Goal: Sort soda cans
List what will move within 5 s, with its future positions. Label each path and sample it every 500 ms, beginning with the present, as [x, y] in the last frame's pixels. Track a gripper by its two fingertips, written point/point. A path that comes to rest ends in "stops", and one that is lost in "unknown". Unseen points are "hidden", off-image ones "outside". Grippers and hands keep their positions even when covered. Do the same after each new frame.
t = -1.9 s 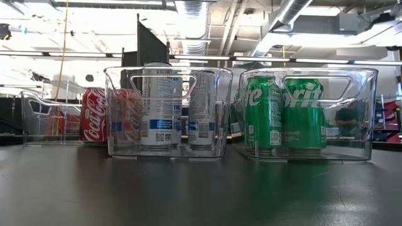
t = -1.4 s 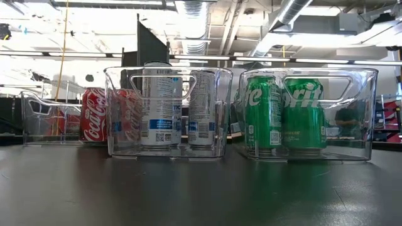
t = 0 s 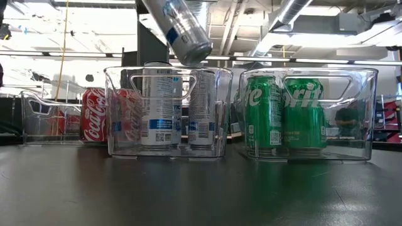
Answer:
white and blue Celsius can: [175, 23] [183, 19] [191, 16] [196, 15] [205, 23] [210, 31] [192, 13] [178, 2] [180, 7] [183, 13] [186, 20]
right gripper: outside outside [159, 20]/[192, 12] [163, 23]/[197, 16] [173, 33]/[208, 22] [180, 41]/[219, 28] outside outside outside outside [156, 6]/[173, 19]

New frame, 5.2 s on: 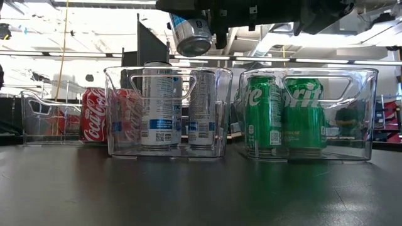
white and blue Celsius can: [188, 23] [195, 16] [188, 20] [197, 48] [205, 67] [207, 82] [208, 96] [206, 101] [203, 104] [200, 106] [197, 107]
left gripper: outside outside outside [201, 29]/[199, 31] [209, 46]/[205, 48] [211, 61]/[208, 62] [213, 74]/[209, 75] [211, 80]/[208, 80] [210, 82]/[206, 83] [208, 85]/[204, 85] [207, 81]/[203, 82]
right gripper: [156, 6]/[173, 19] [166, 9]/[183, 21] [215, 11]/[224, 15] outside outside outside outside outside outside outside outside

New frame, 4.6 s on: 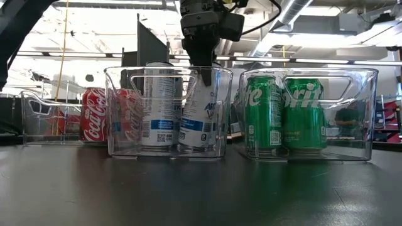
left gripper: [207, 86]/[204, 86] [207, 80]/[203, 81] [207, 75]/[202, 75] [201, 38]/[199, 35] outside outside [97, 35]/[106, 31] [84, 53]/[89, 50] [70, 70]/[73, 68] [49, 86]/[51, 85] [37, 86]/[40, 85]

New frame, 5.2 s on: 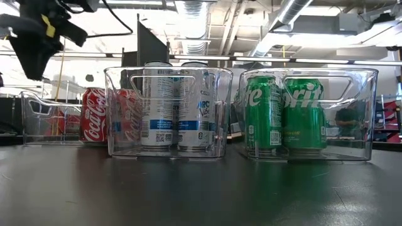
left gripper: [33, 80]/[40, 80] [3, 94]/[18, 93] [5, 94]/[17, 93] [65, 65]/[68, 64] [90, 78]/[93, 78] [100, 98]/[104, 98] [91, 110]/[95, 110] [83, 116]/[88, 117] [79, 113]/[84, 114] [75, 107]/[80, 108] [71, 95]/[74, 96]

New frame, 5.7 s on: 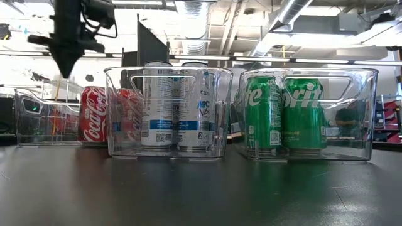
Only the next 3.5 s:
left gripper: [65, 78]/[67, 78] [49, 85]/[53, 86] [36, 93]/[40, 95] [30, 95]/[38, 97] [38, 98]/[48, 100] [35, 97]/[45, 99] [24, 96]/[33, 99] [27, 105]/[32, 107]

